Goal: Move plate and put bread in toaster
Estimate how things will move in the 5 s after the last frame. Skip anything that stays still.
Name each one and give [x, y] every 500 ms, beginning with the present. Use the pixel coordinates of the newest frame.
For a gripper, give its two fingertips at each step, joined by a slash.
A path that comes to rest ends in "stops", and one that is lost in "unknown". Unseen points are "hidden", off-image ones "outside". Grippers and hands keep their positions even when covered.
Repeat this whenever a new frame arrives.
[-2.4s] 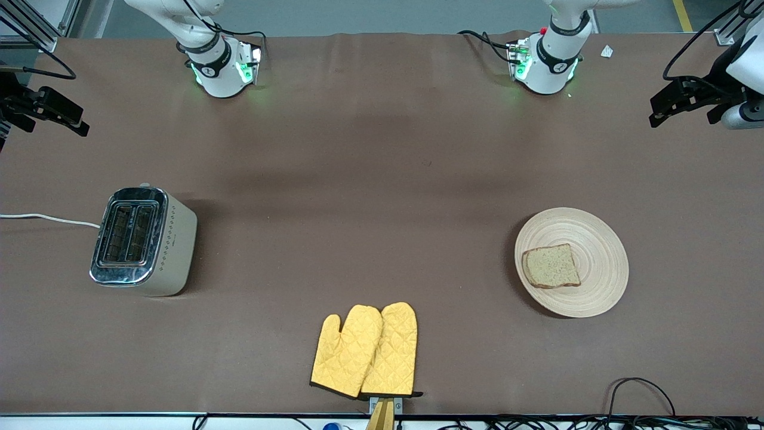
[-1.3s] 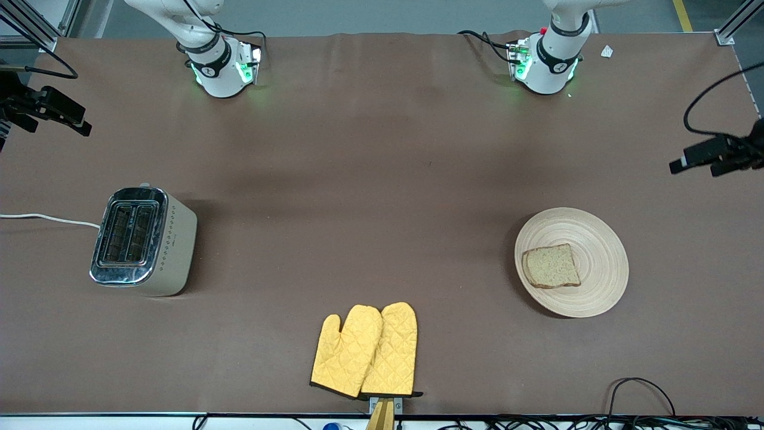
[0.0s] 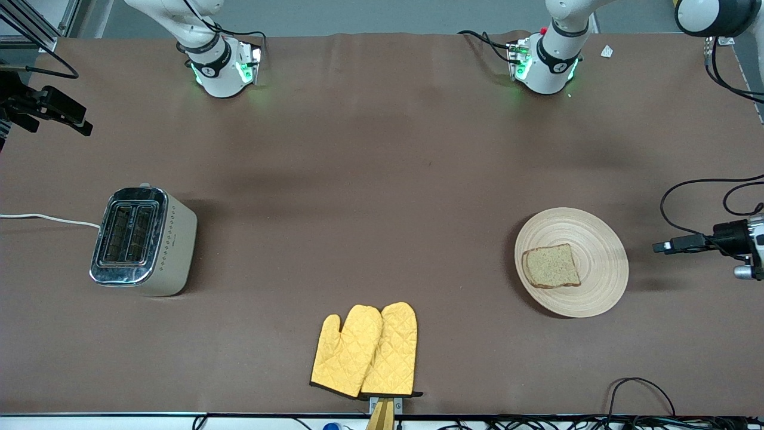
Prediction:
round wooden plate: [572, 262] [572, 262] [572, 262] [572, 262] [572, 262] [571, 262] [566, 260] [544, 256] [502, 253] [439, 247] [392, 235]
slice of bread: [552, 266] [552, 266] [552, 266] [552, 266] [552, 266] [551, 266] [544, 263] [521, 258] [478, 253] [415, 247] [369, 235]
robot's left gripper: [654, 249]/[664, 251] [634, 252]/[641, 254] [628, 251]/[634, 254] [625, 256]/[629, 258] [619, 257]/[622, 259] [616, 257]/[617, 258] [614, 258]/[615, 259] [602, 259]/[603, 261] [556, 260]/[556, 262] [493, 256]/[493, 258] [437, 240]/[438, 242]
robot's right gripper: [40, 129]/[89, 132] [41, 129]/[90, 132] [42, 129]/[91, 131] [41, 129]/[90, 132] [41, 129]/[89, 132] [41, 129]/[90, 131] [41, 129]/[89, 133] [98, 154]/[140, 154] [136, 176]/[174, 179] [162, 189]/[196, 192] [188, 198]/[221, 203]

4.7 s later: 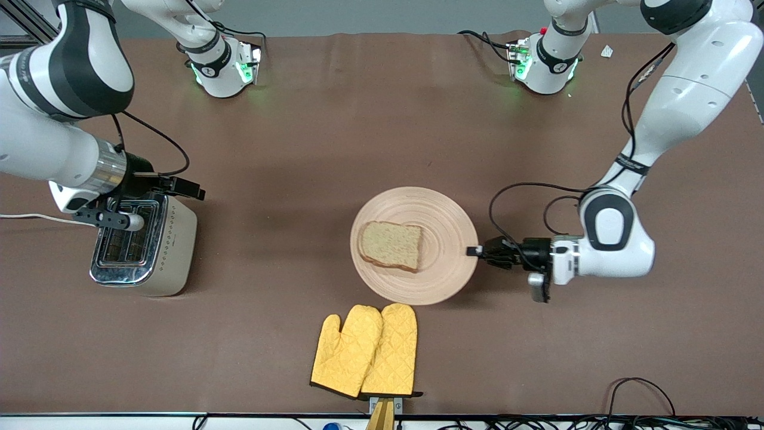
round wooden plate: [414, 245] [377, 229] stops
slice of bread: [390, 245] [356, 228] [351, 227] [357, 230] stops
robot's left gripper: [469, 252]/[469, 254] [426, 237]/[427, 238] [418, 233]/[419, 234] [421, 234]/[422, 235] [424, 241]/[432, 246] [473, 258]/[488, 262] [542, 255]/[566, 258] [590, 215]/[631, 218] [641, 166]/[691, 163] [658, 129]/[711, 124] [648, 127]/[702, 124]
robot's right gripper: [169, 191]/[202, 195] [202, 203]/[235, 209] [246, 210]/[277, 219] [285, 204]/[316, 212] [302, 209]/[334, 214] [318, 222]/[343, 225] [322, 223]/[342, 226] [325, 223]/[341, 225] stops

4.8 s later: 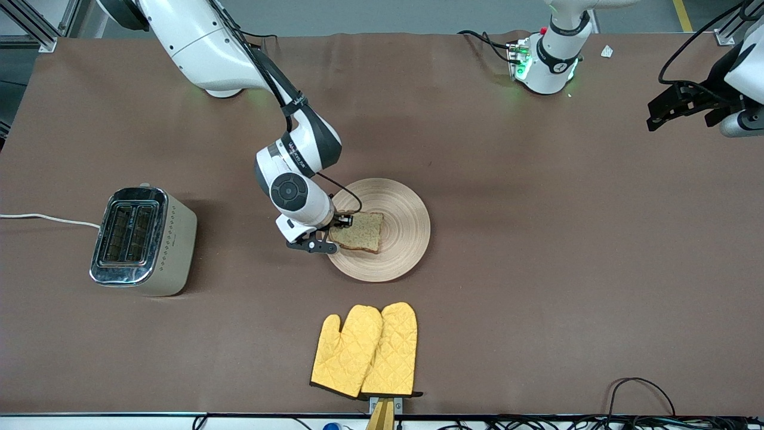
slice of bread: [357, 232] [357, 232] [357, 232] [358, 232] [342, 230] [287, 223] [191, 224] [103, 214] [72, 213] [90, 213] [104, 214]
robot's right gripper: [328, 223]/[342, 225] [330, 225]/[342, 226] [332, 226]/[340, 227] [335, 226]/[336, 226] [330, 223]/[331, 223] [266, 211]/[267, 211] [184, 212]/[185, 212] [90, 215]/[92, 215] [62, 211]/[64, 211] [85, 204]/[87, 204] [97, 209]/[98, 210]

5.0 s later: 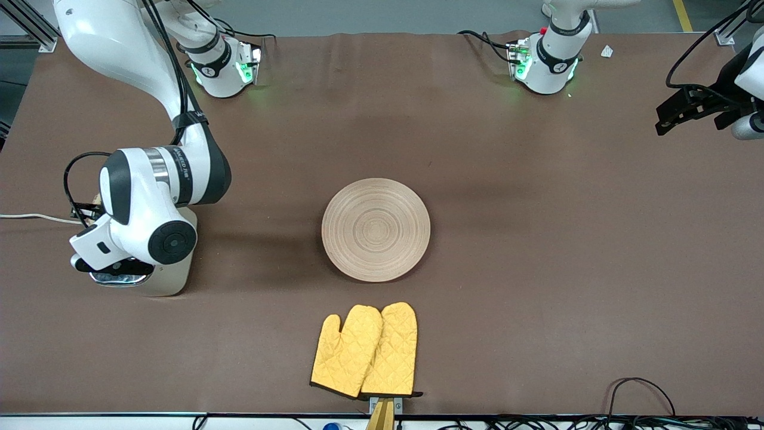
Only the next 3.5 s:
slice of bread: [104, 214] [105, 220] [103, 227] hidden hidden hidden hidden [132, 238]
robot's right gripper: [96, 209]/[98, 209] [100, 217]/[101, 218] [93, 229]/[94, 229] [92, 232]/[93, 232] [108, 231]/[110, 232] [118, 230]/[136, 234] [106, 224]/[149, 237] [65, 193]/[110, 209]

